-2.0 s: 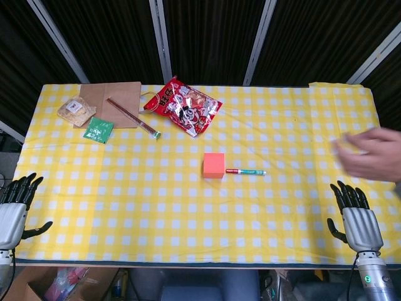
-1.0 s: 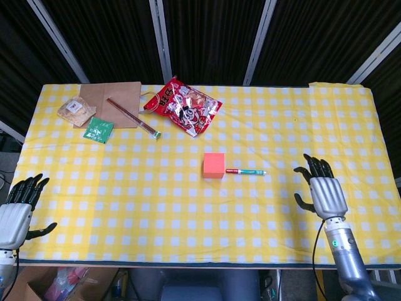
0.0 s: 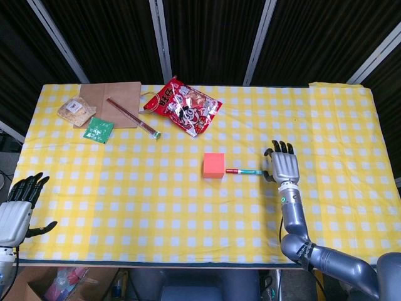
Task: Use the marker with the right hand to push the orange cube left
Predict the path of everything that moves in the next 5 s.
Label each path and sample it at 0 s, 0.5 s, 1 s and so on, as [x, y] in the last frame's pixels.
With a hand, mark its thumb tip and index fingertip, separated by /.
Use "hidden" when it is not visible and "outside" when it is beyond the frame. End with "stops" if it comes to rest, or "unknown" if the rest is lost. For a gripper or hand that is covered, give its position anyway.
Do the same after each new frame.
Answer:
orange cube: [214, 166] [214, 166] [214, 166] [214, 166] [214, 166] [214, 166] [214, 166] [214, 166] [212, 165] [204, 165] [198, 164]
teal marker with red cap: [246, 172] [246, 172] [246, 172] [246, 172] [246, 171] [247, 166] [254, 162] [256, 163] [249, 167] [236, 168] [236, 167]
right robot hand: [264, 171]/[264, 156] [259, 176]/[260, 162] [259, 176]/[260, 162] [256, 177]/[257, 164] [254, 174]/[256, 169] [256, 170]/[257, 164] [263, 166]/[265, 161] [266, 166]/[267, 161] [257, 170]/[258, 165] [244, 170]/[245, 165] [245, 169]/[245, 164]

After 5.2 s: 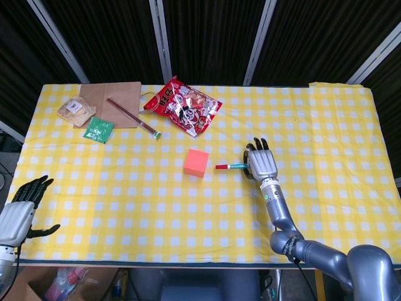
orange cube: [196, 163] [192, 163] [180, 163] [173, 163] [173, 163] [164, 162] [156, 162] stops
teal marker with red cap: [236, 166] [226, 166] [211, 167] [206, 168] [211, 166] [196, 168] [181, 170] [195, 168] [238, 161] [265, 168] [271, 175]
right robot hand: [245, 169]/[245, 164] [235, 168]/[235, 163] [219, 169]/[219, 164] [215, 169]/[215, 164] [220, 168]/[220, 163] [205, 170]/[205, 165] [191, 171]/[190, 166] [205, 169]/[204, 164] [247, 164]/[247, 158] [275, 171]/[275, 165] [286, 175]/[285, 158]

